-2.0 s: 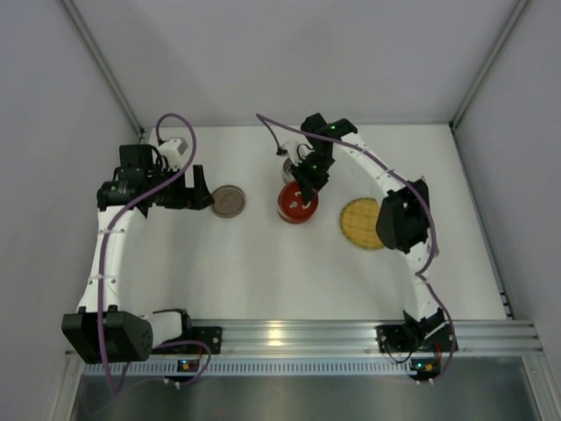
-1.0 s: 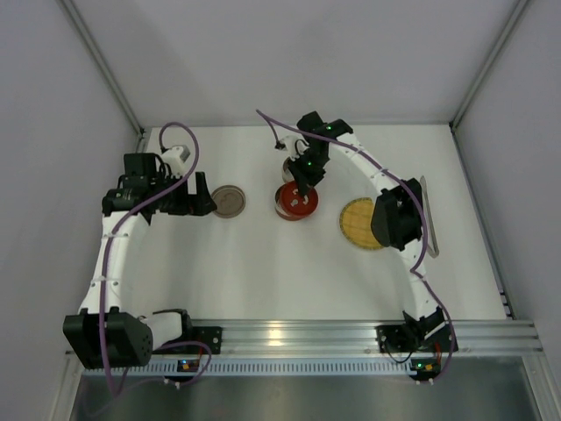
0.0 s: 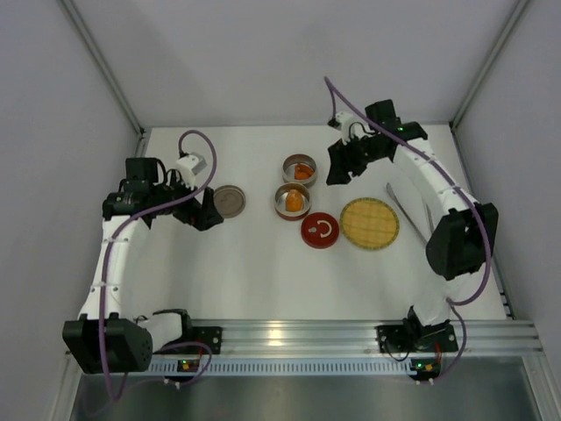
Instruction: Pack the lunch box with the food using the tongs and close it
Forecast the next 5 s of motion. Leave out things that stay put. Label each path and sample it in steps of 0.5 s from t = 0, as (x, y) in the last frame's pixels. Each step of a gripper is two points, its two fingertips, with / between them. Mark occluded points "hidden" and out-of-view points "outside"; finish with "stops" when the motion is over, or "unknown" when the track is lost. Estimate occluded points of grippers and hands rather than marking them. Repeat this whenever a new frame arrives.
red round lid: (320, 230) (319, 231) (318, 242) (318, 253) stops
robot's left gripper: (201, 205)/(223, 219) (213, 215)/(229, 234) (228, 223)/(241, 245) (259, 235)/(269, 251) (290, 245)/(300, 250) (295, 247)/(304, 249) (302, 244)/(305, 245) (303, 243)/(305, 244) (302, 242)/(304, 242) (304, 241)/(306, 242) (296, 242)/(303, 243)
robot's right gripper: (326, 184)/(336, 174) (329, 207)/(335, 202) (324, 244)/(325, 244) (331, 256)/(333, 252) (332, 250)/(337, 246) (327, 247)/(334, 247) (328, 248)/(336, 249) (326, 251)/(334, 252) (322, 247)/(329, 248) (314, 240)/(318, 241) (314, 235)/(318, 236)

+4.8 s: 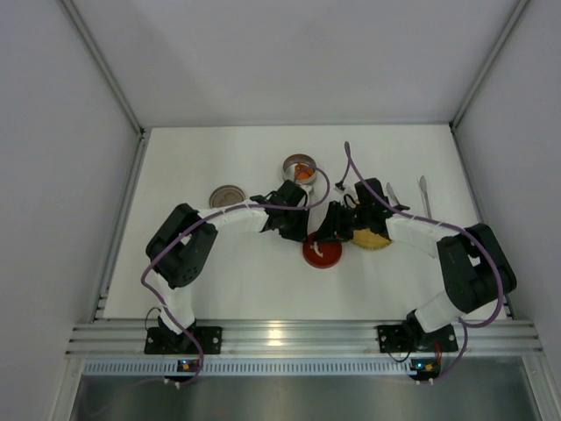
red round lid: (322, 249) (315, 251) (315, 251) (315, 251) (315, 251) (312, 239) (300, 207) (288, 175) (288, 186) (290, 191) (291, 197)
robot's left gripper: (304, 241)/(307, 242) (282, 227)/(300, 230) (300, 244)/(315, 249) (305, 248)/(317, 252) (310, 247)/(319, 250) (312, 247)/(317, 249) (312, 237)/(314, 238) (285, 169)/(287, 169) (286, 180)/(288, 180) (287, 189)/(289, 189) (289, 191)/(290, 191)
robot's right gripper: (313, 239)/(316, 240) (338, 213)/(344, 215) (360, 199)/(369, 203) (360, 198)/(369, 202) (360, 198)/(368, 202) (360, 199)/(369, 203) (360, 201)/(375, 208) (367, 198)/(383, 204) (371, 197)/(387, 206) stops

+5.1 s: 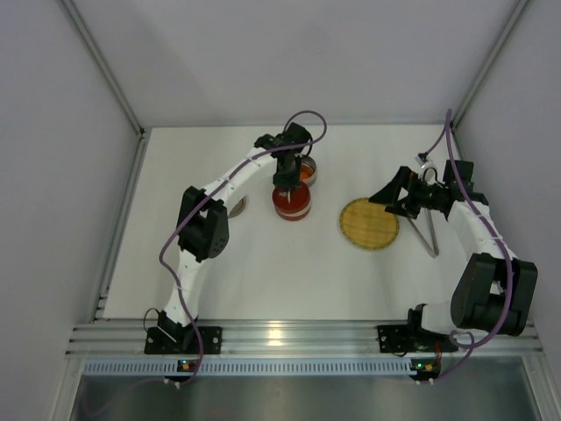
red round lid: (291, 197) (292, 197) (290, 197) (290, 196) (292, 198) (289, 213) (285, 230) (281, 247) (278, 259) (273, 270) (248, 288)
red steel-lined container: (293, 202) (293, 202) (292, 202) (292, 202) (292, 203) (289, 217) (285, 234) (281, 251) (279, 263) (274, 273) (248, 290)
robot's left gripper: (289, 191)/(290, 191) (290, 191)/(292, 191) (288, 191)/(290, 191) (289, 189)/(291, 189) (292, 190)/(293, 190) (291, 192)/(293, 193) (285, 212)/(287, 213) (283, 248)/(283, 250) (277, 268)/(276, 269) (273, 271)/(267, 275) (258, 282)/(236, 294)

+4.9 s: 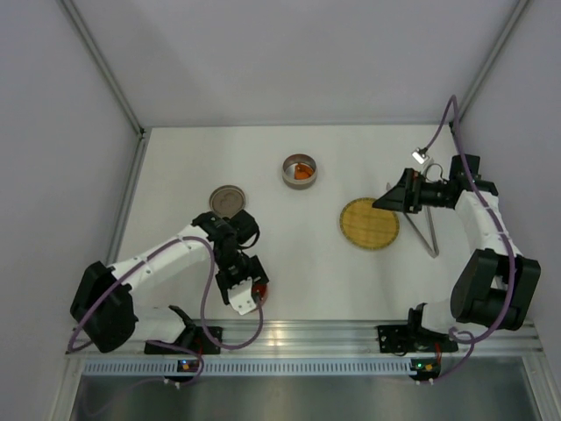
taupe round lid: (228, 202) (228, 202) (228, 202) (228, 202) (228, 202) (235, 197) (260, 163) (265, 174) (271, 174) (279, 183) (286, 182)
robot's left gripper: (260, 280)/(239, 293) (252, 277)/(241, 287) (226, 193)/(239, 202) (231, 194)/(240, 201) (239, 212)/(246, 217) (246, 215)/(246, 215) (264, 179)/(264, 179) (270, 183)/(270, 183) (280, 175)/(280, 175) (287, 180)/(287, 180) (287, 177)/(289, 175)
robot's right gripper: (373, 204)/(383, 206) (373, 205)/(382, 206) (375, 204)/(389, 204) (375, 205)/(390, 206) (375, 206)/(390, 206) (370, 201)/(386, 202) (321, 191)/(332, 181) (293, 190)/(303, 170) (285, 195)/(296, 174) (281, 191)/(289, 172) (289, 184)/(289, 183)

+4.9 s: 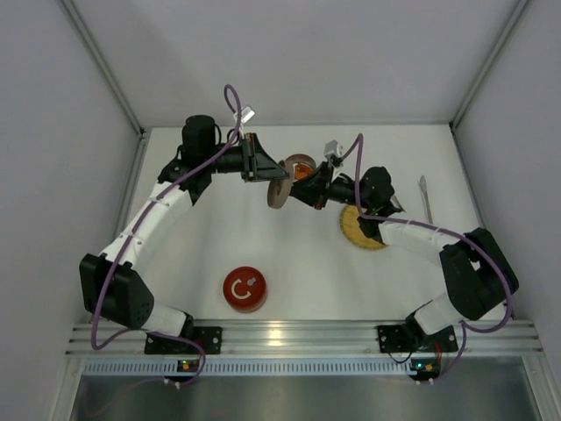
taupe round lid: (280, 184) (324, 166) (329, 192) (319, 224) (312, 232) (311, 232) (313, 233) (316, 232) stops
robot's left gripper: (288, 175)/(289, 175) (255, 150)/(278, 154) (247, 164)/(273, 167) (205, 170)/(229, 166) (207, 170)/(231, 169) (209, 170)/(232, 170) (210, 173)/(233, 172) (211, 177)/(234, 176) (213, 180)/(235, 179) stops
robot's right gripper: (285, 187)/(285, 186) (329, 168)/(330, 168) (345, 184)/(346, 183) (317, 227)/(317, 227) (309, 229)/(310, 228) (307, 231)/(309, 228) (309, 233)/(312, 229) (312, 232)/(315, 227) (315, 230)/(317, 227) (316, 230)/(319, 226) (319, 227)/(321, 224)

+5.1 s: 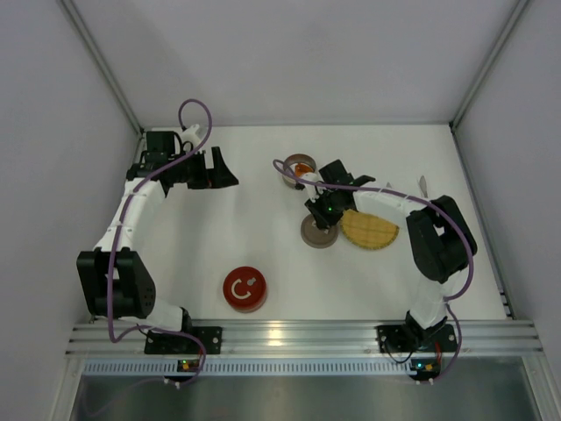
taupe round lid: (319, 230) (320, 231) (307, 179) (304, 168) (300, 167) (299, 172) (298, 202) (298, 243) (288, 250) (286, 252) (288, 256)
taupe steel-lined container: (300, 171) (300, 171) (300, 171) (300, 171) (300, 171) (299, 176) (298, 205) (298, 246) (288, 253) (286, 256) (288, 259)
robot's left gripper: (216, 182)/(237, 181) (216, 182)/(237, 181) (200, 180)/(220, 175) (183, 177)/(200, 169) (185, 181)/(202, 173) (188, 187)/(204, 178) (177, 186)/(194, 178) (178, 192)/(195, 185) stops
robot's right gripper: (319, 227)/(321, 224) (320, 226)/(321, 226) (305, 157)/(305, 157) (305, 166)/(305, 166) (300, 165)/(300, 165) (297, 164)/(298, 164) (294, 206)/(294, 205) (304, 250)/(304, 249) (287, 254)/(287, 253) (283, 253)/(283, 252) (284, 261)/(287, 255)

